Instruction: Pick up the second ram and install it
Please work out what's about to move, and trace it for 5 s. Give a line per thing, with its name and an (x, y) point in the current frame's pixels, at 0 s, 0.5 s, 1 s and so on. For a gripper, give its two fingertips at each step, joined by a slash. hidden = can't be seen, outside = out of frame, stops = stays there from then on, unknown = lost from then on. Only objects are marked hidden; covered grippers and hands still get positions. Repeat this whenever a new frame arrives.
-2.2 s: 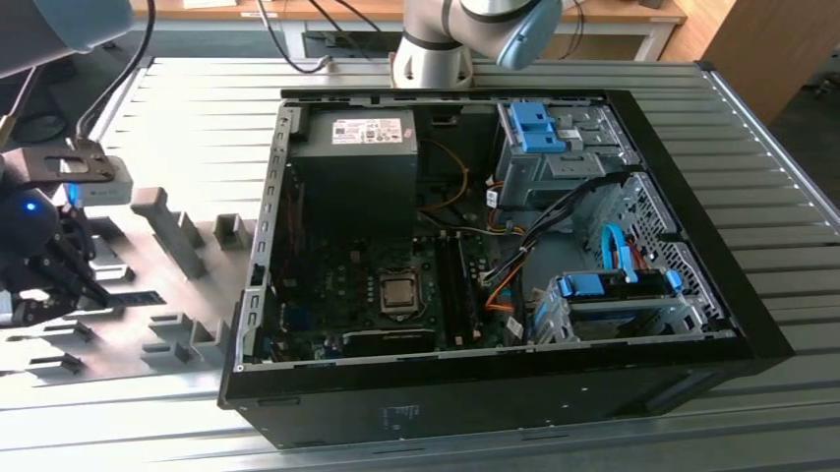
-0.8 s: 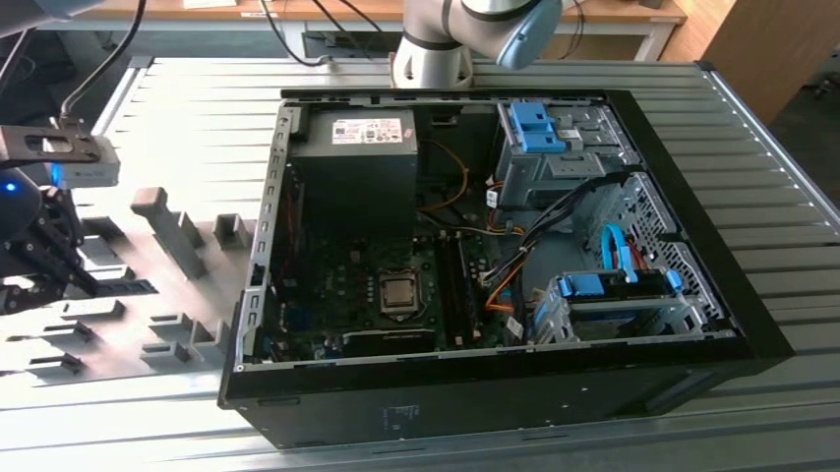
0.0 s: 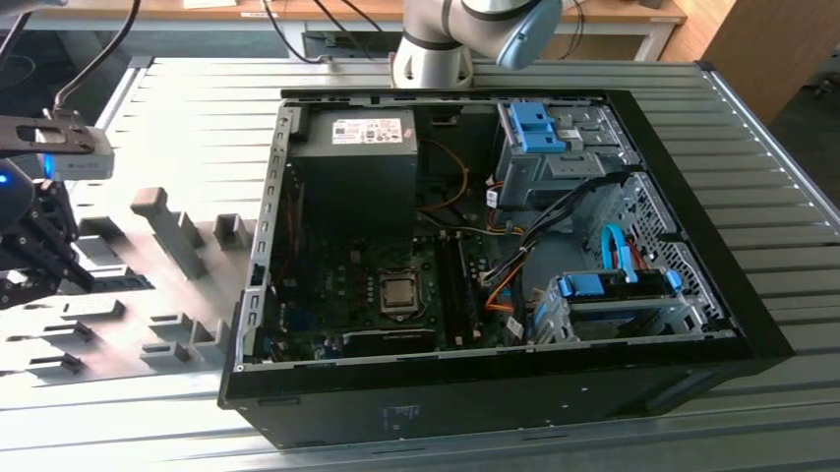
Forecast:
RAM stick with white label: (84, 286) (82, 283) (79, 280) (77, 277) (73, 273) (70, 269) (66, 266) (62, 264) (59, 261) (56, 258) (53, 255)
gripper: (93, 298)/(92, 302) (90, 295)/(89, 299) (87, 293)/(86, 297) (84, 290)/(83, 294) (80, 286)/(78, 290) (77, 283)/(75, 287) (74, 280)/(72, 285) (71, 278)/(70, 282) (69, 275)/(67, 280) (65, 273)/(64, 277) (62, 270)/(60, 274)

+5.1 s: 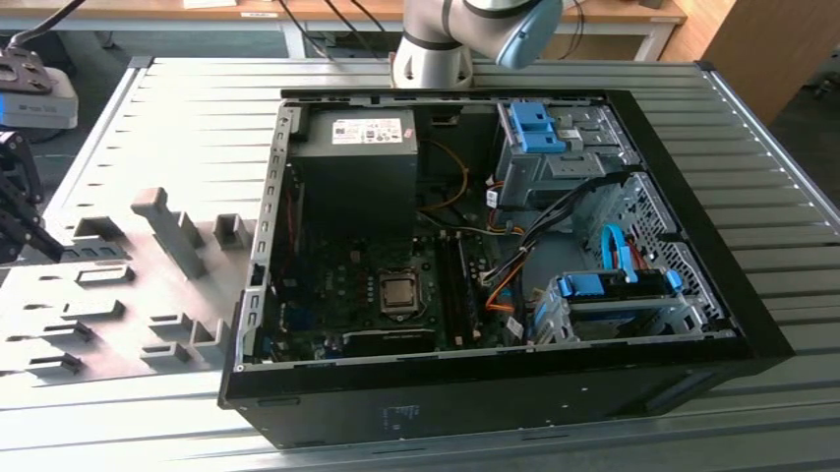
RAM stick with white label: (52, 254) (49, 251) (46, 248) (43, 246) (39, 243) (35, 238) (29, 232) (22, 225) (13, 219) (6, 211) (2, 205)
gripper: (61, 269)/(60, 273) (58, 266)/(57, 271) (55, 263)/(53, 268) (52, 261)/(50, 265) (48, 257)/(46, 262) (44, 254)/(42, 258) (37, 248)/(36, 253) (31, 243)/(29, 247) (23, 236)/(21, 240) (14, 229)/(12, 233) (6, 222)/(4, 227)

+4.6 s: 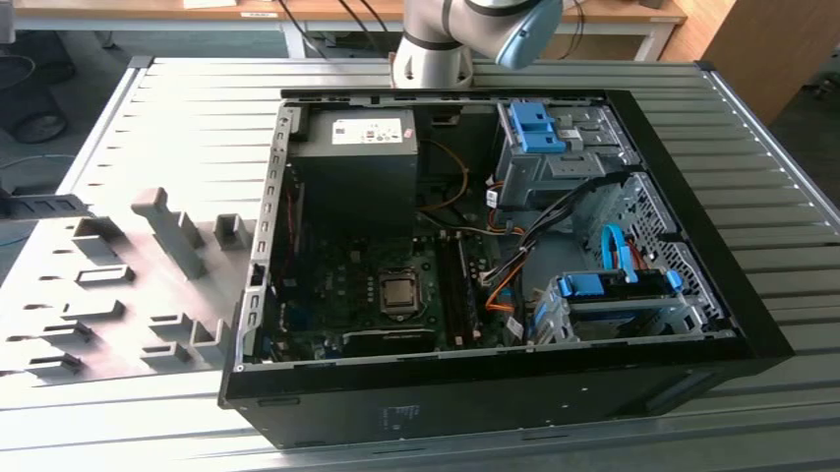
RAM stick with white label: (4, 210) (1, 203) (0, 200) (0, 199) (9, 199) (18, 198) (35, 198) (64, 197) (91, 196) (115, 195) (135, 194)
gripper: (12, 227)/(10, 232) (4, 221)/(2, 225) outside outside outside (14, 215)/(12, 220) (46, 214)/(44, 218) (76, 212)/(75, 217) (102, 211)/(101, 215) (127, 209)/(126, 213) (147, 208)/(146, 212)

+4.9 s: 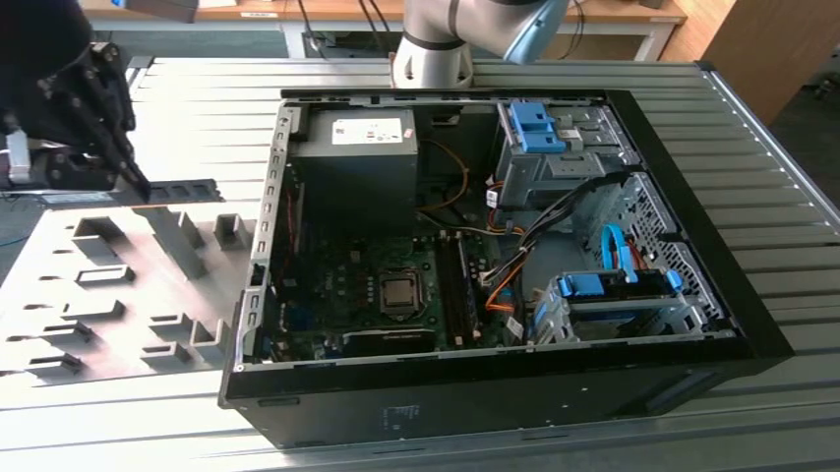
RAM stick with white label: (131, 194) (149, 193) (168, 193) (188, 193) (207, 192) (226, 191) (246, 190) (266, 190) (286, 189) (306, 189) (326, 189)
gripper: (143, 208)/(142, 212) (161, 207)/(160, 211) (180, 206)/(179, 210) (201, 204)/(200, 209) (223, 203)/(222, 207) (242, 202)/(241, 206) (260, 200)/(260, 205) (279, 199)/(278, 203) (298, 198)/(298, 202) (318, 197)/(318, 201) (337, 195)/(337, 200)

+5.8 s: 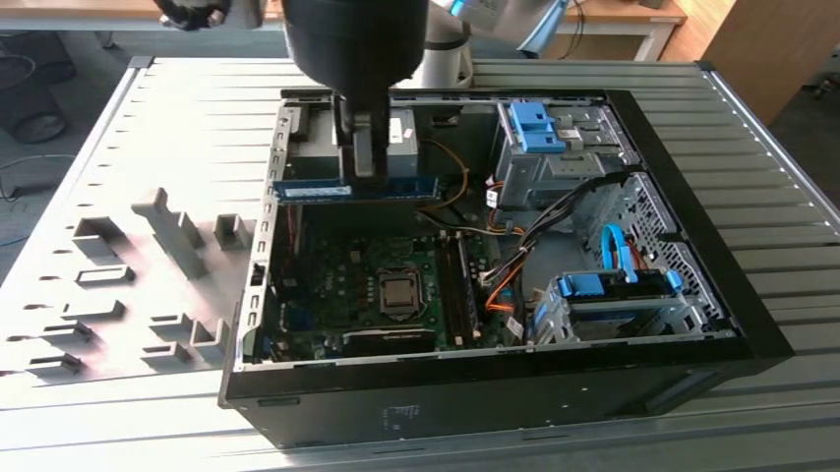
RAM stick with white label: (357, 190) (371, 197) (380, 203) (390, 210) (402, 216) (411, 222) (420, 227) (429, 233) (438, 239) (441, 246) (445, 252)
gripper: (368, 196)/(368, 200) (381, 202)/(382, 206) (388, 208)/(388, 212) (400, 214)/(401, 218) (412, 220)/(413, 224) (423, 225)/(424, 229) (435, 230)/(436, 234) (443, 236)/(443, 239) (448, 241)/(448, 244) (449, 248)/(450, 252) (454, 255)/(455, 258)

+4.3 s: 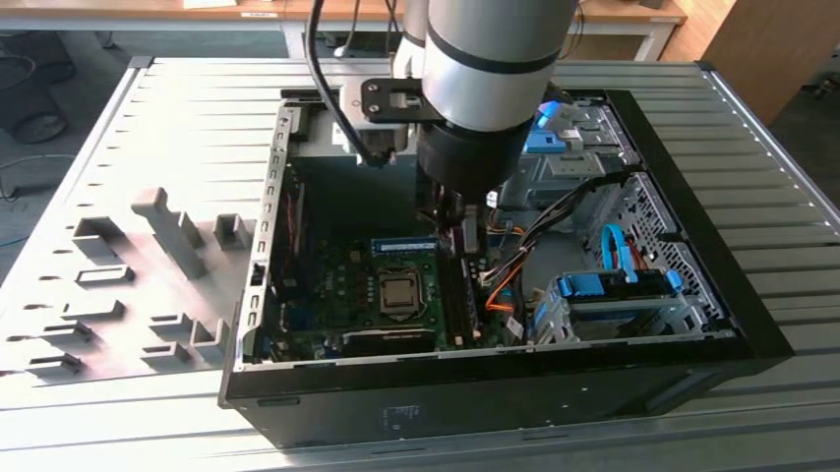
RAM stick with white label: (440, 244) (443, 249) (445, 258) (444, 262) stops
gripper: (449, 246)/(450, 249) (452, 252)/(452, 256) (455, 259)/(455, 262) (455, 264)/(455, 267) stops

